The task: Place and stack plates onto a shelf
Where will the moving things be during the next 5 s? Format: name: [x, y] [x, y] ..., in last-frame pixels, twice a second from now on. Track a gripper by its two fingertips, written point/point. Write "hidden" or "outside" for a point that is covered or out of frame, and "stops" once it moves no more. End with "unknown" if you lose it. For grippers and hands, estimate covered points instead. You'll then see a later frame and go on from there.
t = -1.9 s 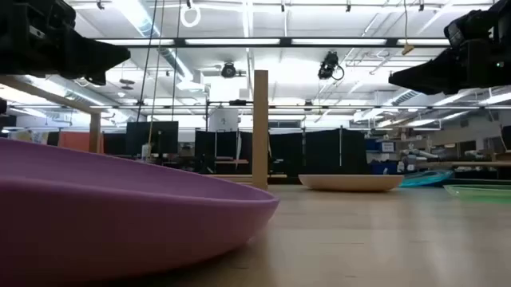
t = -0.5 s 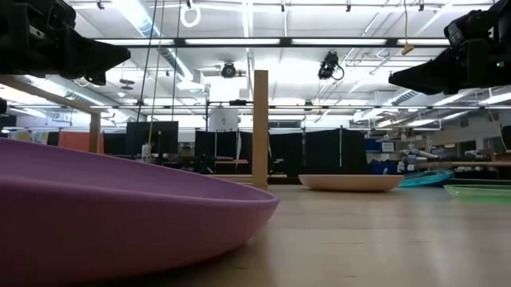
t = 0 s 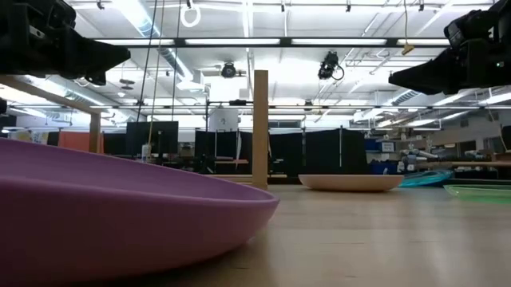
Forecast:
robot's right gripper: [391, 79]/[388, 82] [392, 48]/[389, 55] [391, 38]/[396, 48] [382, 64]/[393, 67] [378, 93]/[390, 95] [383, 130]/[395, 131] [384, 146]/[394, 146] [387, 160]/[395, 157] [395, 169]/[402, 165] [407, 182]/[413, 176] [415, 186]/[419, 180]

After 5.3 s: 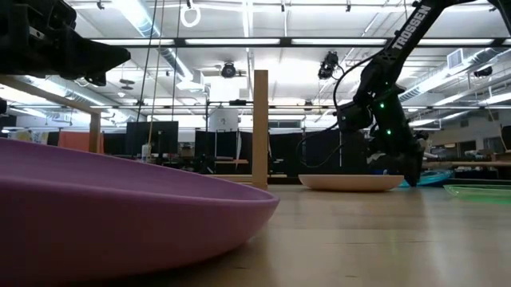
translucent blue plate: [422, 179] [427, 178] [415, 172] [377, 144] [325, 105] [279, 70] [260, 51] [256, 43] [251, 36] [248, 30] [245, 28]
robot's left gripper: [130, 57]/[128, 55] [130, 57]/[128, 55] [130, 57]/[128, 55] [130, 57]/[128, 55] [130, 57]/[128, 55] [131, 41]/[128, 38] [130, 20]/[123, 10] [155, 6]/outside outside outside outside
robot's right gripper: [415, 185]/[418, 182] [416, 183]/[417, 183] [406, 172]/[406, 172] [368, 138]/[368, 138] [316, 85]/[316, 85] [290, 57]/[290, 57] [284, 38]/[283, 38] [284, 19]/[284, 19] [286, 11]/[285, 11] [287, 5]/[287, 5] [285, 2]/[284, 2]

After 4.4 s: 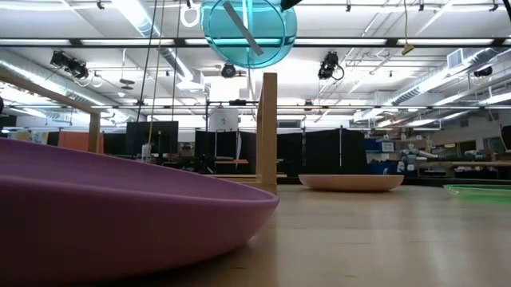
translucent blue plate: [248, 30] [245, 29] [242, 27] [238, 25] [235, 24] [233, 27] [229, 32] [210, 32] [176, 53] [144, 98] [112, 144]
robot's left gripper: outside outside outside outside outside outside [208, 3]/[207, 3] outside [158, 38]/[158, 38] [121, 108]/[121, 108] [117, 129]/[117, 129]
robot's right gripper: [287, 6]/[287, 6] [285, 2]/[285, 3] [284, 2]/[283, 2] outside outside [277, 3]/[268, 5] [299, 3]/[292, 2] outside outside/[346, 2] [367, 49]/[357, 53] [355, 41]/[346, 45]

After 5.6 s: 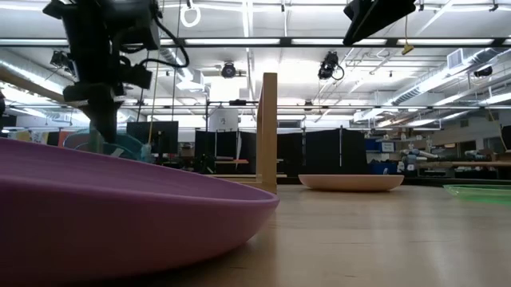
peach plate: [351, 183] [351, 183] [351, 183] [351, 183] [351, 183] [351, 183] [351, 183] [351, 183] [351, 183] [355, 183] [370, 182]
robot's left gripper: [114, 142]/[113, 142] [115, 151]/[115, 151] [117, 150]/[114, 152] [125, 149]/[122, 152] [127, 149]/[125, 151] [130, 148]/[128, 151] stops
robot's right gripper: [355, 41]/[346, 45] [355, 41]/[346, 45] [355, 41]/[346, 45] [356, 40]/[346, 45] [362, 46]/[352, 50] [373, 95]/[363, 96] [370, 142]/[365, 141] [373, 164]/[369, 161] [385, 178]/[381, 174] [391, 187]/[387, 183] [388, 185]/[388, 184]

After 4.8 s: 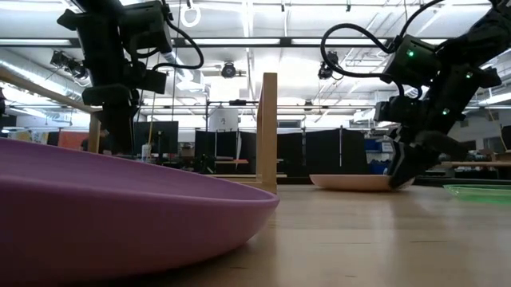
peach plate: [362, 183] [374, 176] [348, 142] [318, 82] [306, 60] [294, 37] [283, 37] [279, 31] [274, 32] [266, 35] [257, 32]
robot's left gripper: [132, 148]/[130, 150] [132, 148]/[130, 150] [132, 148]/[130, 150] [148, 128]/[146, 129] [208, 25]/[207, 17] outside outside [244, 0]/outside outside stops
robot's right gripper: [390, 186]/[387, 183] [385, 182]/[385, 181] [351, 132]/[350, 132] [319, 61]/[319, 61] [322, 42]/[322, 43] [317, 12]/[316, 13] [313, 11]/[312, 11] outside/[312, 0] outside outside outside/[292, 7]

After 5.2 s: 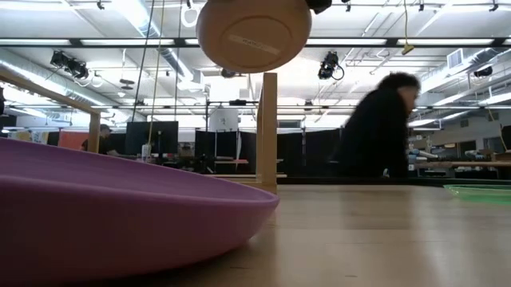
peach plate: [254, 30] [251, 30] [207, 60] [192, 104] [203, 142] [203, 154] [203, 166] [204, 179] stops
robot's left gripper: outside [237, 3]/[236, 2] [197, 50]/[197, 50] [188, 99]/[188, 99] [200, 133]/[200, 134] [203, 145]/[203, 145] [198, 176]/[197, 177] [200, 175]/[197, 177] [202, 172]/[196, 179] [219, 149]/[216, 153] [232, 102]/[227, 101]
robot's right gripper: outside/[289, 4] outside outside outside outside/[336, 5] [343, 1]/[333, 10] stops

